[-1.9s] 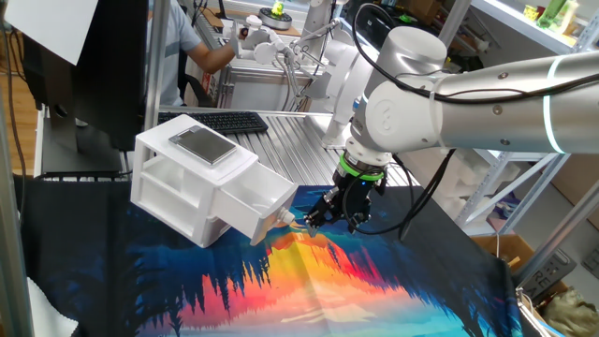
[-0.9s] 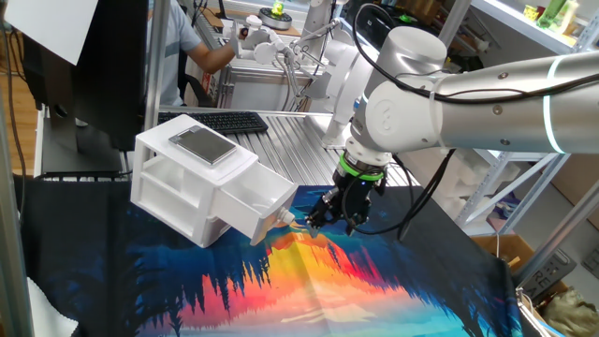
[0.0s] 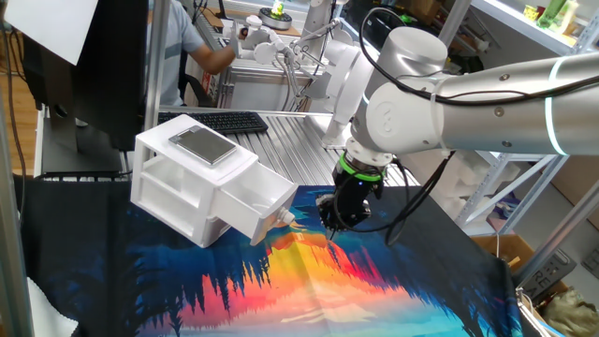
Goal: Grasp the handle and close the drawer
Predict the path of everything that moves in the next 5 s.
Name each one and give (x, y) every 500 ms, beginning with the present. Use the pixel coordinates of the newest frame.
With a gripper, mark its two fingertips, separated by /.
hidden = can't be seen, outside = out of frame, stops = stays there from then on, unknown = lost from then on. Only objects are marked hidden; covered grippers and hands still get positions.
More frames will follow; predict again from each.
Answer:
gripper: (327, 238)/(328, 238) (328, 238)/(328, 238) (328, 238)/(328, 238) (328, 237)/(328, 237) (328, 237)/(328, 237) (328, 237)/(328, 237) (323, 233)/(327, 242) (315, 228)/(320, 241) (311, 216)/(317, 234) (309, 201)/(315, 216) (311, 201)/(316, 216)

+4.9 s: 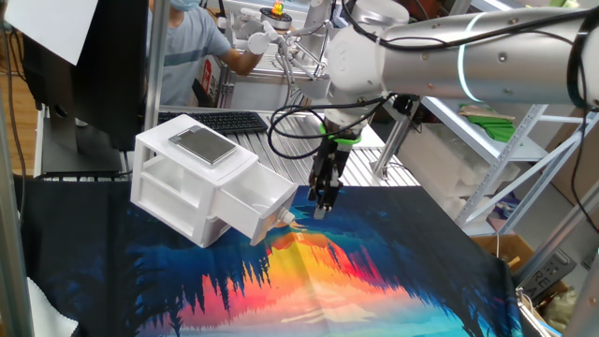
gripper: (311, 201)/(316, 216) (313, 200)/(314, 215) (316, 201)/(315, 214) (316, 210)/(313, 224) (313, 208)/(313, 223) (310, 211)/(311, 226) (308, 213)/(309, 223) (307, 212)/(306, 222) (309, 215)/(308, 221) (306, 214)/(305, 217) (304, 211)/(303, 216)

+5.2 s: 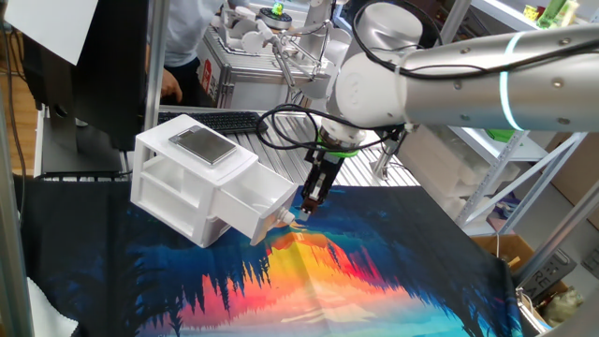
gripper: (303, 212)/(301, 217) (297, 208)/(295, 213) (294, 203)/(288, 213) (292, 205)/(286, 215) (292, 206)/(285, 216) (289, 208)/(283, 219) stops

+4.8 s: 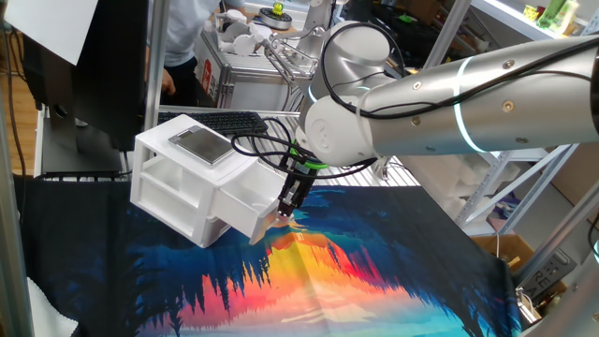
gripper: (287, 210)/(283, 217) (286, 211)/(281, 217) (283, 209)/(278, 215) (279, 209)/(275, 215) (277, 209)/(273, 215) (277, 209)/(272, 215) (277, 208)/(272, 214) (276, 205)/(274, 209) stops

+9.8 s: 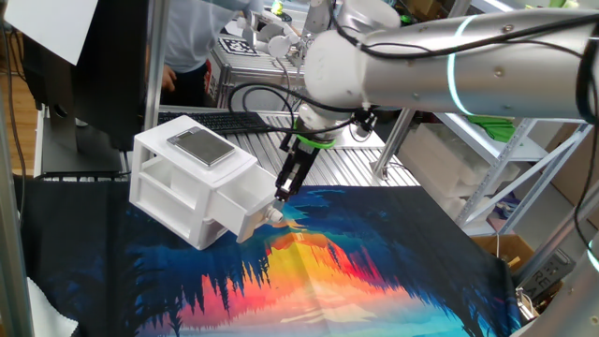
gripper: (275, 206)/(275, 206) (273, 204)/(273, 204) (277, 206)/(277, 206) (277, 203)/(276, 205) (280, 204)/(276, 208) (281, 203)/(274, 211) (279, 206)/(269, 218) stops

